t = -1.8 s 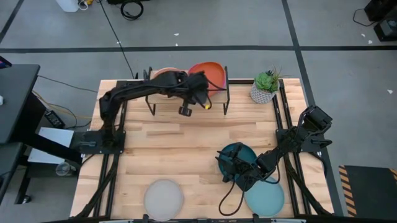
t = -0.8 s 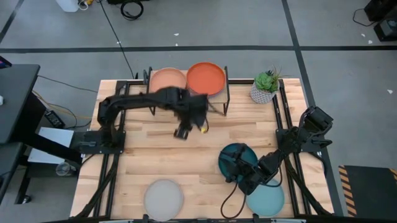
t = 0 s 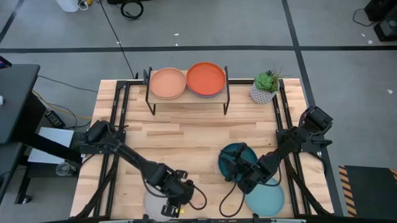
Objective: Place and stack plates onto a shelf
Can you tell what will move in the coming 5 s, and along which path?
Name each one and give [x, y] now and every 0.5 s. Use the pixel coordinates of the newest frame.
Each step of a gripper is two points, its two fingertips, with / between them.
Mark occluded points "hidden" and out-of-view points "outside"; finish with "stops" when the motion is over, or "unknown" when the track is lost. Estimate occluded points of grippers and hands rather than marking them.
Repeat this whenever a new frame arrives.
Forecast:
light grey plate: [164, 200] [163, 200] [167, 193] [175, 175] [175, 174] [175, 174] [175, 173] [177, 140] [174, 99] [168, 80] [166, 81]
robot's left gripper: [183, 196]/[181, 203] [175, 195]/[174, 200] [176, 177]/[175, 182] [174, 165]/[174, 171] [179, 189]/[179, 195] [179, 192]/[179, 198] [178, 190]/[178, 193] [177, 168]/[177, 168] [175, 116]/[175, 116] [172, 93]/[172, 93] [172, 91]/[173, 93]

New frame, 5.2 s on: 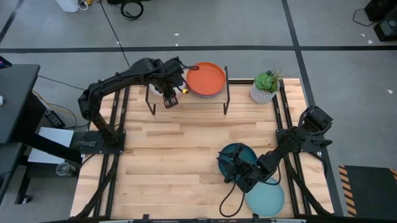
dark teal plate: [238, 162] [238, 162] [238, 162] [238, 163] [238, 163] [238, 162] [227, 149] [211, 130] [203, 83] [205, 75] [205, 78]
robot's left gripper: [172, 92]/[173, 96] [182, 133]/[182, 138] [181, 156]/[179, 161] [180, 155]/[179, 160] [174, 162]/[172, 166] [169, 164]/[167, 169] [169, 164]/[167, 169] [169, 164]/[167, 169] [175, 166]/[173, 171] stops
robot's right gripper: [217, 157]/[218, 152] [217, 159]/[218, 154] [209, 163]/[210, 158] [228, 153]/[229, 148] [232, 147]/[232, 142] [234, 147]/[234, 143] [234, 144]/[234, 144] [217, 119]/[217, 118] [217, 67]/[217, 67] [218, 66]/[219, 66] [220, 69]/[222, 68]

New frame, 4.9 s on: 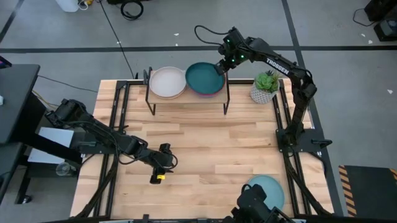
light blue plate: [264, 196] [264, 196] [264, 196] [264, 196] [264, 196] [264, 196] [259, 195] [240, 187] [228, 180] [224, 179] [221, 177]
robot's left gripper: [174, 167]/[173, 172] [175, 167]/[174, 172] [174, 162]/[174, 166] [173, 161]/[172, 166] [175, 162]/[174, 167] [175, 162]/[174, 167] [176, 162]/[175, 167] [185, 168]/[183, 173] [199, 170]/[196, 176] [210, 169]/[207, 174] [209, 175]/[208, 176]
robot's right gripper: [218, 69]/[220, 68] [219, 73]/[221, 72] [222, 126]/[222, 124] [246, 175]/[245, 172] [258, 180]/[258, 175] [259, 179]/[259, 172] [259, 177]/[259, 176] [246, 169]/[246, 169] [231, 161]/[231, 161] [229, 162]/[229, 161] [227, 163]/[227, 162]

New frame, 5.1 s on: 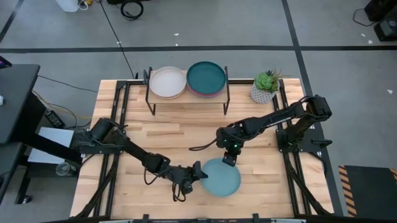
light blue plate: [220, 177] [210, 156] [199, 134] [171, 86] [169, 81] stops
robot's left gripper: [208, 176]/[207, 177] [205, 174]/[204, 175] [189, 143]/[188, 145] [162, 91]/[163, 93] [164, 91]/[163, 93] [165, 91]/[165, 97] [165, 89]/[167, 96] [166, 84]/[168, 90] [161, 121]/[160, 126] [156, 128]/[156, 132] [157, 129]/[157, 133]
robot's right gripper: [227, 163]/[227, 163] [228, 151]/[229, 148] [238, 128]/[240, 125] [231, 140]/[232, 137] [229, 140]/[230, 137] [229, 140]/[230, 137] [228, 140]/[229, 137] [228, 134]/[229, 131] [232, 127]/[232, 125] [237, 121]/[237, 120] [239, 117]/[239, 116]

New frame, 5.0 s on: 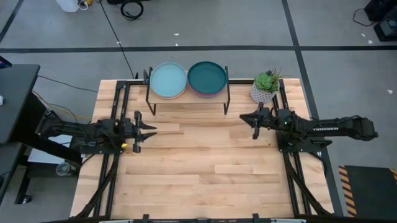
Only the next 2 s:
robot's right gripper: [239, 117]/[239, 116] [242, 108]/[242, 107] stops

